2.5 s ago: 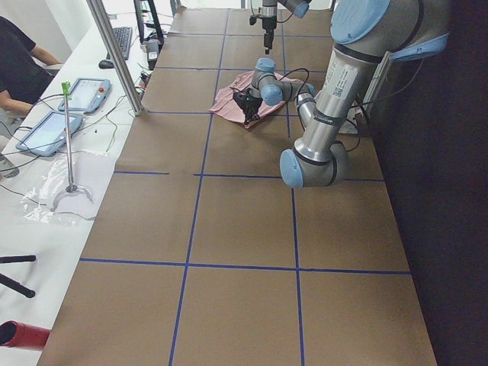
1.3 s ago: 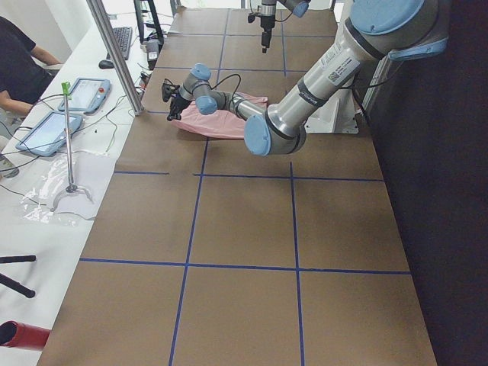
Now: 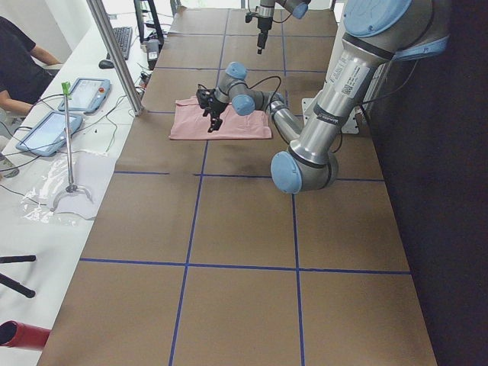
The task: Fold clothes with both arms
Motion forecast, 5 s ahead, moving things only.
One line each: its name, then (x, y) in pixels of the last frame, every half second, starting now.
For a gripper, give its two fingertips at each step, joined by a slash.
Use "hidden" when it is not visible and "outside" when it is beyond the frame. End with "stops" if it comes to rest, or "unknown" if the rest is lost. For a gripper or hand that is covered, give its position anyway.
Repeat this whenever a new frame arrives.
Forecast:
robot's left gripper: (211, 133)/(206, 118) (251, 141)/(242, 128) (269, 141)/(259, 129) (274, 140)/(264, 129) (273, 140)/(266, 131) (271, 139)/(266, 133) (268, 132)/(268, 132) (269, 126)/(269, 125) stops
robot's right gripper: (260, 55)/(263, 50) (259, 56)/(262, 51) (258, 56)/(261, 51) (257, 56)/(261, 51) (257, 55)/(260, 50) (256, 55)/(260, 50) (256, 55)/(260, 50) (255, 61)/(259, 56) (252, 76)/(259, 70) (250, 90)/(257, 83) (251, 99)/(258, 91)

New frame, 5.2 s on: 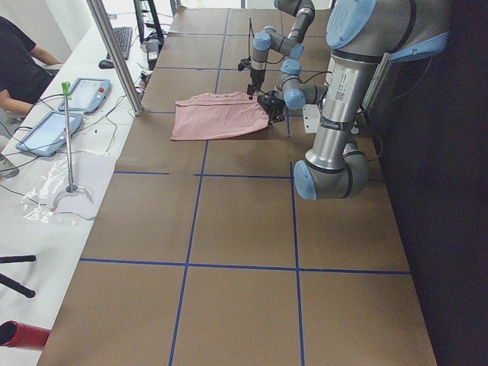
pink shirt: (219, 117) (219, 117) (219, 117) (219, 117) (220, 117) (222, 116) (224, 114) (228, 113) (234, 112) (235, 112) (231, 112)
robot's left gripper: (269, 125)/(269, 124) (270, 125)/(269, 125) (270, 125)/(269, 125) (270, 125)/(270, 125) (270, 125)/(269, 125) (270, 125)/(270, 125) (270, 125)/(269, 125) (275, 120)/(275, 120) (286, 118)/(286, 117) (279, 112)/(279, 112) (264, 108)/(264, 107)
robot's right gripper: (252, 100)/(259, 92) (253, 101)/(260, 93) (253, 102)/(260, 94) (254, 102)/(260, 95) (256, 102)/(260, 97) (258, 100)/(258, 100) (259, 97)/(259, 97) (267, 92)/(268, 91) (274, 93)/(274, 92) (267, 89)/(267, 89) (256, 90)/(257, 90)

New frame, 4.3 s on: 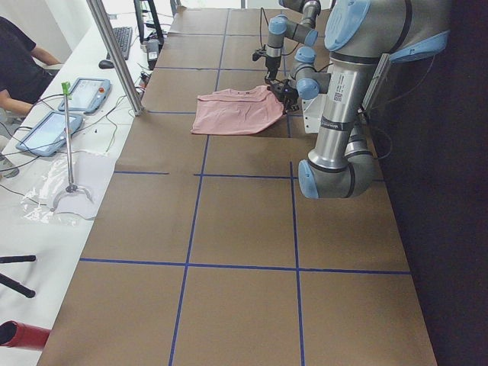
pink shirt: (237, 111) (232, 112) (228, 113) (222, 112) (217, 111) (211, 110) stops
robot's left gripper: (284, 114)/(284, 114) (269, 108)/(269, 108) (256, 110)/(256, 110) (229, 111)/(229, 110) (199, 119)/(197, 116) (195, 125)/(188, 110) (187, 130)/(183, 113) (186, 142)/(189, 125) (184, 178)/(196, 160) (196, 215)/(208, 194) (203, 248)/(213, 224)
robot's right gripper: (270, 91)/(270, 91) (260, 88)/(261, 88) (250, 90)/(250, 89) (228, 89)/(229, 89) (195, 88)/(197, 87) (180, 81)/(189, 76) (179, 55)/(186, 48) (202, 25)/(204, 18) (224, 6)/(223, 0) outside outside

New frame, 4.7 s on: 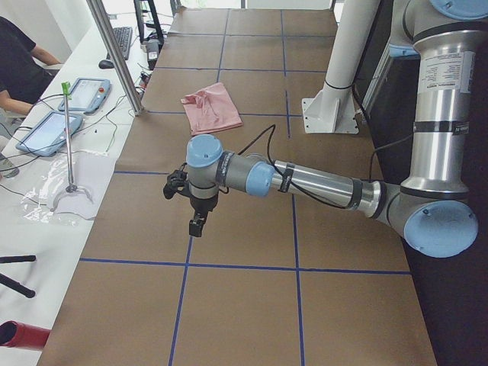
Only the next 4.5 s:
robot's left gripper: (199, 235)/(209, 212) (204, 259)/(215, 235) (205, 274)/(217, 248) (205, 274)/(217, 249) (206, 274)/(215, 248) (208, 276)/(215, 249) (208, 275)/(214, 248) (208, 275)/(214, 248) (207, 274)/(214, 247) (209, 264)/(215, 237)
robot's right gripper: outside (236, 0)/outside (241, 4)/outside stops

